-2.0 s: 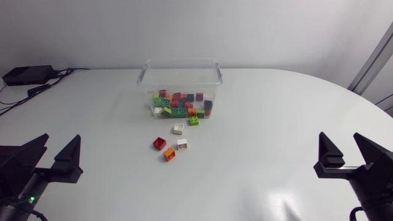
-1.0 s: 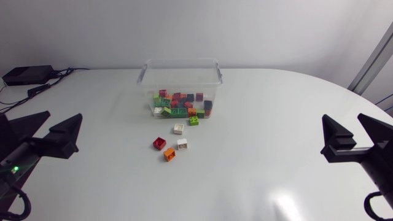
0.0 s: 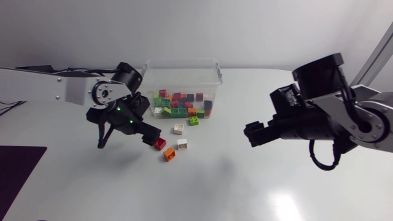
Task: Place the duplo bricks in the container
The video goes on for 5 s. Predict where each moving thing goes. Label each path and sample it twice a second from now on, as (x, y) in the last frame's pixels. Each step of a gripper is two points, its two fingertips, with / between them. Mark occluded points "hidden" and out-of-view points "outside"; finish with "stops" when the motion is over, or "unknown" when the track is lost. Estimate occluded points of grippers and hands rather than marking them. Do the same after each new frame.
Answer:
red duplo brick: (160, 144) (160, 144) (160, 144) (159, 143) (156, 130) (144, 104) (141, 75) (144, 67) (148, 66) (157, 66) (175, 103)
white duplo brick: (182, 144) (182, 144) (182, 144) (182, 144) (182, 144) (182, 144) (182, 144) (182, 144) (183, 144) (192, 123) (197, 98)
robot's left gripper: (135, 135)/(156, 145) (146, 139)/(164, 149) (153, 143)/(165, 151) (159, 145)/(166, 149) (154, 129)/(161, 133) (140, 102)/(147, 106) (139, 76)/(146, 79) (142, 66)/(148, 69) (146, 66)/(153, 69) (154, 65)/(163, 68) (138, 64)/(156, 71)
robot's right gripper: (242, 137)/(268, 129) (226, 149)/(249, 138) (221, 151)/(243, 139) (218, 151)/(240, 140) (200, 156)/(221, 142) (177, 148)/(198, 138) (177, 151)/(197, 144) (176, 149)/(191, 144) (180, 147)/(188, 144) (187, 127)/(196, 125) (192, 100)/(202, 99)

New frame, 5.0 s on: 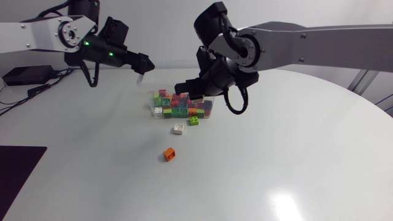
white duplo brick: (197, 98) (198, 67) (193, 64) (192, 93) (195, 97) (196, 99) hidden hidden hidden hidden (196, 99)
orange duplo brick: (170, 154) (170, 154) (170, 154) (170, 154) (170, 154) (168, 147) (163, 132) (155, 111) (147, 78) (151, 61) (165, 95)
robot's left gripper: (138, 64)/(156, 71) (139, 94)/(155, 108) (156, 124)/(169, 142) (158, 145)/(169, 164) (162, 151)/(172, 167) (167, 157)/(171, 164) (163, 147)/(167, 151) (153, 115)/(158, 120) (146, 83)/(151, 87) (151, 66)/(157, 69) (157, 62)/(168, 67)
robot's right gripper: (192, 100)/(202, 99) (193, 69)/(202, 69) (189, 67)/(198, 67) (185, 63)/(201, 61) (195, 75)/(219, 72) (192, 115)/(215, 108) (190, 137)/(210, 130) (188, 131)/(207, 126) (188, 126)/(204, 122) (193, 124)/(201, 122) (196, 120)/(205, 118)

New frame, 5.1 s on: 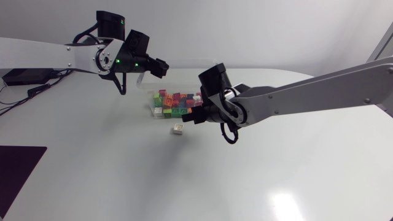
orange duplo brick: (168, 102) (179, 106) (182, 107) stops
white duplo brick: (179, 129) (179, 129) (179, 129) (179, 129) (179, 129) hidden hidden hidden (178, 106) (165, 76) (163, 69)
robot's left gripper: (156, 64)/(170, 70) (134, 71)/(154, 78) (141, 104)/(161, 113) (160, 123)/(178, 132) (166, 129)/(184, 138) (169, 131)/(186, 137) (173, 130)/(185, 134) (178, 132)/(185, 134) (170, 108)/(178, 111) (159, 83)/(168, 85) (157, 64)/(166, 66)
robot's right gripper: (198, 117)/(206, 115) (201, 99)/(210, 97) (200, 73)/(210, 73) (192, 66)/(201, 66) (193, 65)/(212, 65) (213, 56)/(239, 57) (220, 71)/(246, 72) (232, 76)/(259, 77) (253, 86)/(281, 85) (273, 97)/(303, 94) (288, 111)/(321, 107)

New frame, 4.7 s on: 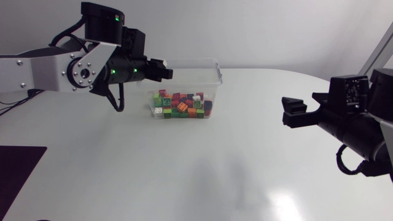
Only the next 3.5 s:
white duplo brick: (162, 64) (164, 72) (168, 85) (175, 109) stops
robot's left gripper: (157, 70)/(166, 72) (157, 62)/(166, 64) (154, 66)/(172, 70) (118, 55)/(145, 60) (93, 70)/(123, 77) (73, 92)/(106, 99) (59, 114)/(93, 120) (52, 126)/(85, 130)
robot's right gripper: (278, 103)/(310, 99) (294, 116)/(327, 111) (303, 120)/(338, 115) (309, 124)/(346, 120) (316, 128)/(356, 124) (318, 133)/(357, 129) (318, 136)/(359, 132) (311, 138)/(348, 136)

